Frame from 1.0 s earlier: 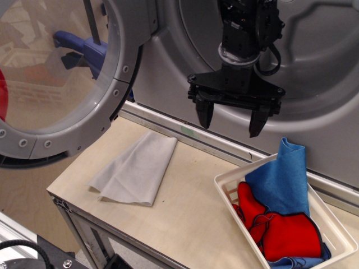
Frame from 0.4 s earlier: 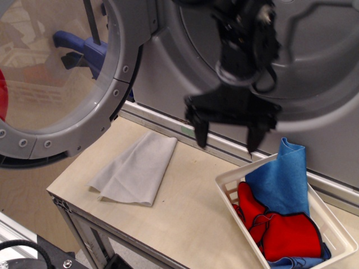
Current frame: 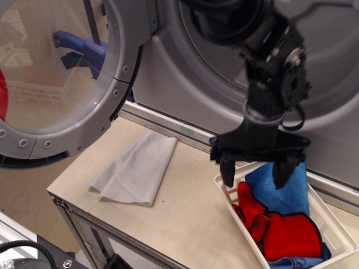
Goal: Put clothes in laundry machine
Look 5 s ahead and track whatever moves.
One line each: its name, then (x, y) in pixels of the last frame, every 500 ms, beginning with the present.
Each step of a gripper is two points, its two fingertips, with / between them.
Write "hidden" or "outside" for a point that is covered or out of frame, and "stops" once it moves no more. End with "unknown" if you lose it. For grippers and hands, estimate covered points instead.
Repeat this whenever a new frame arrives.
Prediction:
red cloth with black trim: (277, 228) (277, 228) (277, 229) (278, 231) (279, 232) (276, 225) (265, 200) (277, 145) (288, 91) (279, 71) (274, 61)
light blue cloth: (282, 182) (282, 183) (282, 186) (282, 199) (283, 204) (285, 201) (283, 181) (290, 153) (297, 124) (284, 105) (276, 94)
green cloth with black trim: hidden hidden hidden hidden hidden hidden hidden hidden (278, 120) (271, 103) (267, 95)
white plastic basket: (284, 215) (283, 214) (283, 214) (283, 215) (284, 215) (283, 215) (279, 208) stops
dark blue cloth with black trim: (301, 257) (301, 257) (301, 257) (301, 257) (301, 257) (300, 256) (296, 251) stops
black robot gripper: (229, 187)/(279, 188) (238, 204)/(287, 205) (245, 217)/(293, 216) (247, 223)/(292, 225) (251, 226)/(291, 228) (258, 213)/(277, 214) (251, 179)/(268, 179) (265, 126)/(280, 126) (279, 72)/(293, 73) (272, 49)/(285, 48) (268, 36)/(282, 35)

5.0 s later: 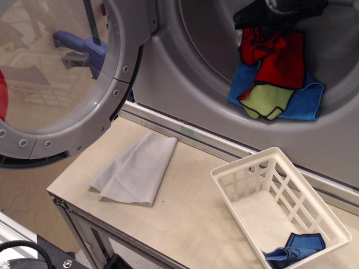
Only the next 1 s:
red cloth with black trim: (274, 61) (264, 69) (256, 76)
light blue cloth: (276, 94) (275, 100) (275, 104)
green cloth with black trim: (267, 95) (268, 103) (268, 109)
black robot gripper: (268, 36)/(282, 35) (254, 71)/(295, 68) (257, 112)/(316, 112)

